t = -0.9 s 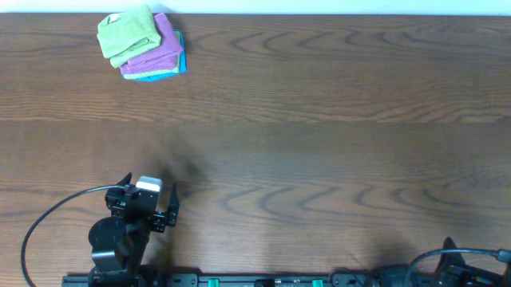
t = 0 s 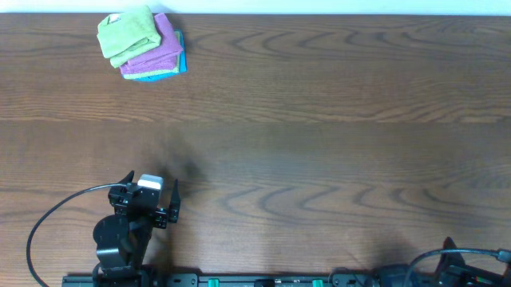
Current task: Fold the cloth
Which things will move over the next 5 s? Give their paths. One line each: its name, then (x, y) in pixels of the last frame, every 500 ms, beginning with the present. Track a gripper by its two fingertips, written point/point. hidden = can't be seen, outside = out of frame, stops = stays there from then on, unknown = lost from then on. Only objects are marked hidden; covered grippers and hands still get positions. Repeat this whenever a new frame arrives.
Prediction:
robot's right gripper: (445, 237)/(509, 255) (445, 237)/(509, 255) (445, 237)/(509, 255) (450, 217)/outside (415, 197)/(479, 198) (375, 181)/(424, 180) (364, 182)/(408, 181) (362, 184)/(405, 183) stops

